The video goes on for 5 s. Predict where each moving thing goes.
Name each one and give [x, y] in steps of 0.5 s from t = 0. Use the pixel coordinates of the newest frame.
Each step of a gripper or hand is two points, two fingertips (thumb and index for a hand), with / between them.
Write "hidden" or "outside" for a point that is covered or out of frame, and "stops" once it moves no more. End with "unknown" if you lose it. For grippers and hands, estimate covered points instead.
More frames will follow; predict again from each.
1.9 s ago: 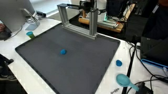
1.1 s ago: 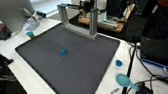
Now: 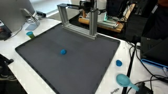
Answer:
gripper: outside outside outside outside/[87, 0] [78, 0]/[86, 2] [78, 1]/[86, 3] [78, 2]/[86, 4] [78, 2]/[86, 4] [78, 2]/[87, 4] [80, 3]/[85, 5] [79, 2]/[87, 4]

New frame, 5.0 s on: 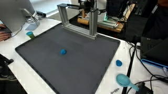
wooden roller: [84, 19] [84, 19] [84, 19] [84, 19] [84, 19] [82, 19] [72, 20] [61, 20] [58, 24] [59, 32] [61, 39]
human hand on the left: [1, 28]/[6, 27] [0, 26]/[3, 24] outside outside outside outside outside outside outside outside outside
gripper: [79, 2]/[87, 4] [81, 4]/[86, 5] [80, 4]/[87, 5] [82, 5]/[86, 6] [81, 5]/[86, 6] [81, 5]/[86, 6] [78, 4]/[83, 4] outside [55, 12]/[58, 14] [56, 12]/[59, 15] [58, 24]/[61, 26]

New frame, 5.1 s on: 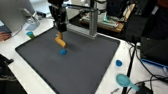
wooden roller: [61, 40] [60, 45] [59, 45] [60, 46] [61, 47] [61, 48] [62, 48] stops
gripper: [57, 25]/[61, 28] [55, 32]/[58, 34] [54, 32]/[57, 34] [55, 33]/[59, 35] [56, 35]/[59, 37] [57, 36]/[60, 38] [57, 36]/[61, 39] [57, 37]/[61, 39] [57, 37]/[61, 39] [56, 38]/[59, 40] [56, 38]/[59, 40]

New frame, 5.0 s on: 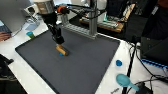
wooden roller: [61, 49] [62, 50] [61, 50] [60, 51] [60, 52] [59, 52] [56, 54] [52, 52] [60, 51] [63, 48] [66, 41]
gripper: [56, 38]/[59, 40] [56, 38]/[59, 41] [55, 39]/[59, 41] [55, 39]/[58, 42] [55, 40]/[57, 43] [54, 40]/[55, 43] [51, 40]/[52, 44] [47, 37]/[49, 40] [54, 39]/[57, 42] [59, 36]/[62, 39] [56, 27]/[61, 29]

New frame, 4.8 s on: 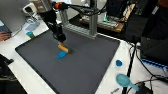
wooden roller: [63, 47] [69, 32] [69, 33] [66, 34] [61, 35] [62, 36] [59, 38] [59, 42] [59, 46] [60, 49] [60, 49]
gripper: [57, 36]/[61, 38] [60, 17]/[67, 17] [61, 20]/[68, 19] [52, 13]/[60, 12] [48, 15]/[57, 14] [52, 22]/[59, 19] [49, 28]/[55, 25] [50, 33]/[56, 30] [51, 35]/[57, 32] [53, 40]/[58, 37] [53, 40]/[58, 37]

